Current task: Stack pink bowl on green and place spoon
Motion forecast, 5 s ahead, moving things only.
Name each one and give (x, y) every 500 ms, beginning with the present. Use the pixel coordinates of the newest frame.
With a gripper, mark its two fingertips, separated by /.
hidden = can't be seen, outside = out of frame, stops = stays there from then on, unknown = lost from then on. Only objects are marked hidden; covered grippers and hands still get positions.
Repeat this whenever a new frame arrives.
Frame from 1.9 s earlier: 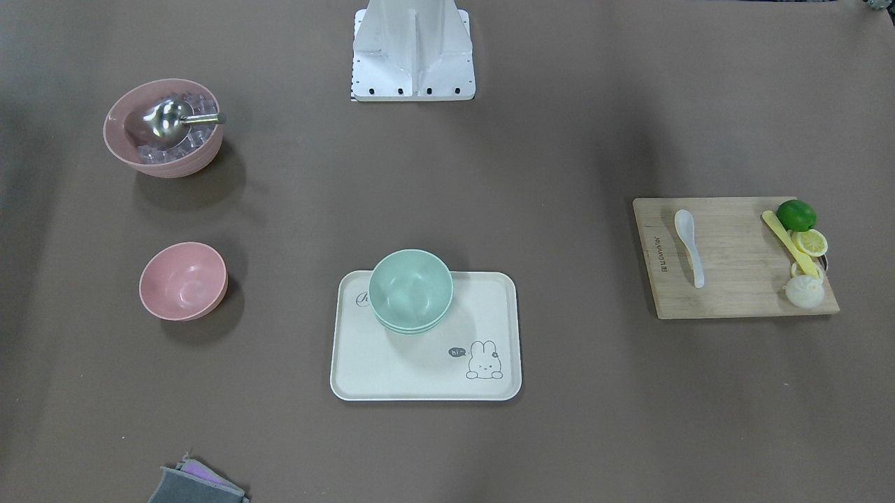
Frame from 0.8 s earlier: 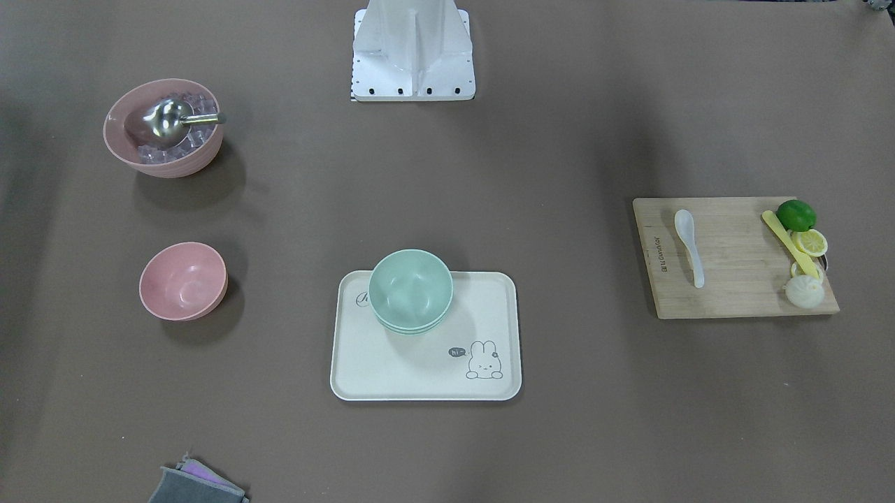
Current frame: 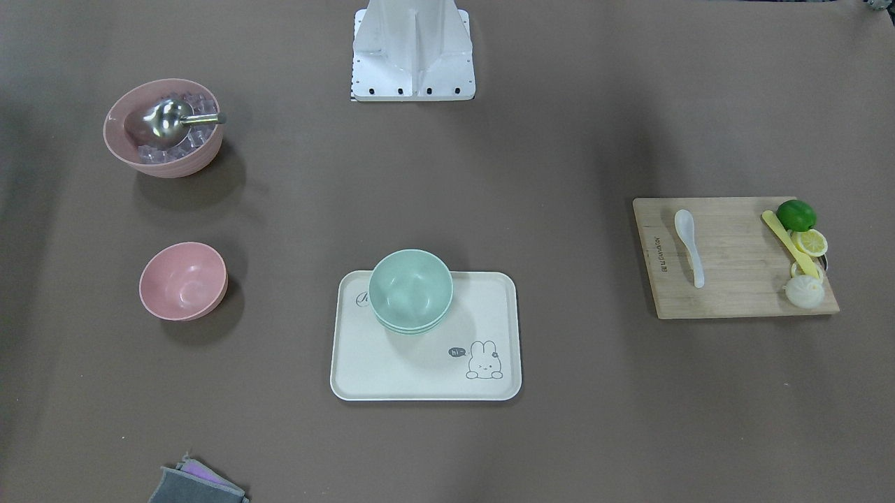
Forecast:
robot's left gripper: outside outside outside outside outside/(879, 237) outside/(838, 264) outside/(838, 275) stops
robot's right gripper: outside outside outside outside outside outside (81, 255)/(20, 265) (142, 278)/(87, 285) (170, 279)/(120, 286) (166, 281)/(147, 284) (147, 287)/(144, 287)

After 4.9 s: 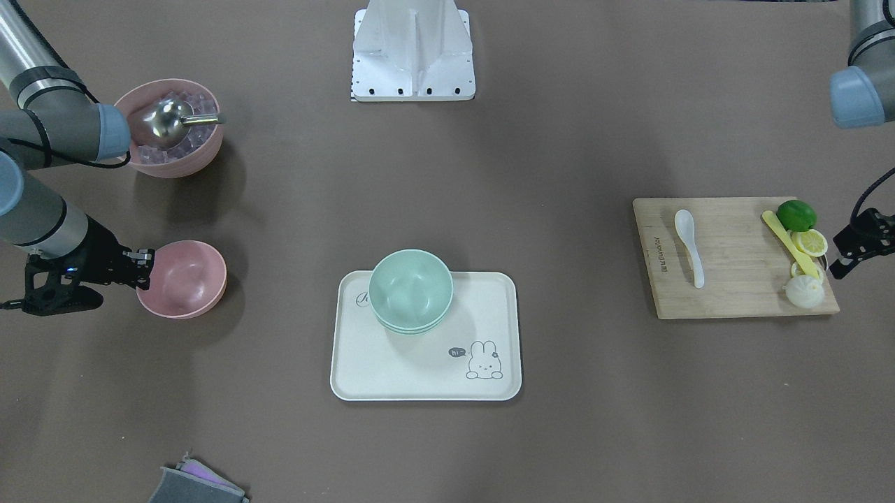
small pink bowl: (182, 279) (175, 279) (167, 279) (162, 279) (163, 279) (163, 278) (176, 278) (199, 277) (227, 276) (341, 264) (387, 264)
white spoon: (688, 243) (688, 243) (688, 243) (688, 243) (688, 243) (688, 243) (680, 240) (665, 234) (649, 228) (626, 236) (620, 244)
robot's left gripper: outside/(835, 275) (849, 279)/(791, 273) (769, 262)/(720, 258) (731, 259)/(685, 257) (711, 261)/(678, 260) (703, 262)/(678, 261) (697, 260)/(689, 260) (690, 249)/(682, 248) (658, 249)/(650, 249) (630, 258)/(622, 258) (630, 268)/(622, 268)
robot's right gripper: (150, 286)/(148, 286) (124, 290)/(121, 290) (126, 290)/(124, 290) (128, 284)/(125, 284) (128, 283)/(126, 283) (129, 283)/(126, 283) (128, 283)/(126, 283) (126, 284)/(123, 284) (188, 281)/(185, 281) (317, 266)/(314, 267) (360, 276)/(357, 276)

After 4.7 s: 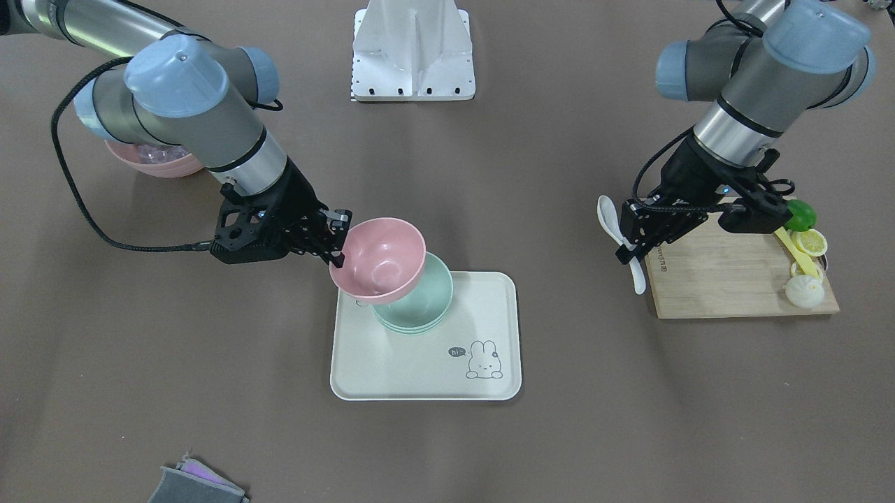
small pink bowl: (378, 260) (391, 266) (405, 272) (411, 278) stops
white spoon: (618, 239) (620, 246) (623, 253) (624, 256) (624, 256) (596, 260) (551, 266) (475, 274) (433, 289) (420, 309) (421, 304)
robot's left gripper: (629, 261)/(621, 261) (631, 272)/(623, 272) (633, 278)/(625, 279) (634, 279)/(626, 279) (634, 278)/(626, 279) (616, 280)/(608, 281) (520, 291)/(512, 292) (463, 291)/(454, 292) (436, 300)/(428, 301) (419, 302)/(407, 302) (473, 297)/(420, 294)
robot's right gripper: (339, 266)/(336, 266) (365, 275)/(363, 276) (378, 280)/(375, 280) (375, 282)/(372, 283) (387, 281)/(367, 282) (386, 286)/(337, 290) (328, 305)/(274, 312) (250, 324)/(192, 337) (230, 328)/(172, 341) (227, 329)/(169, 342) (192, 334)/(131, 347)

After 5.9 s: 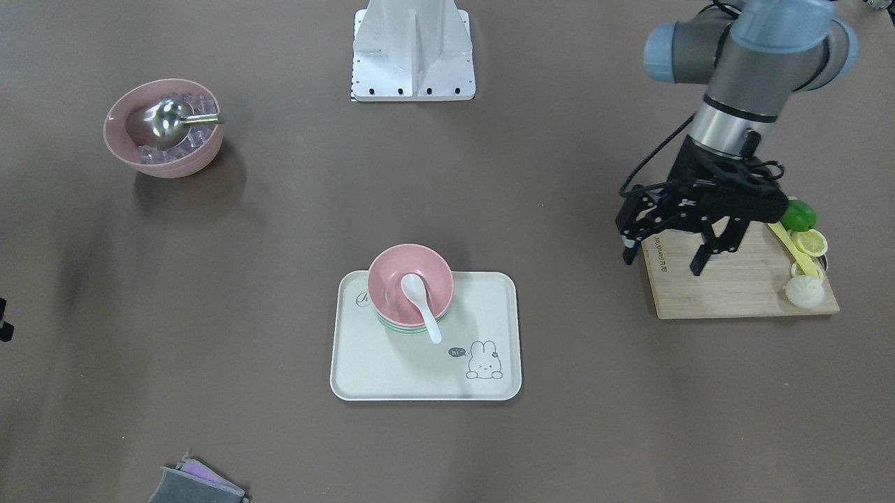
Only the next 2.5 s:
robot's left gripper: (711, 274)/(648, 263) (792, 261)/(729, 251) outside/(848, 217) outside outside outside

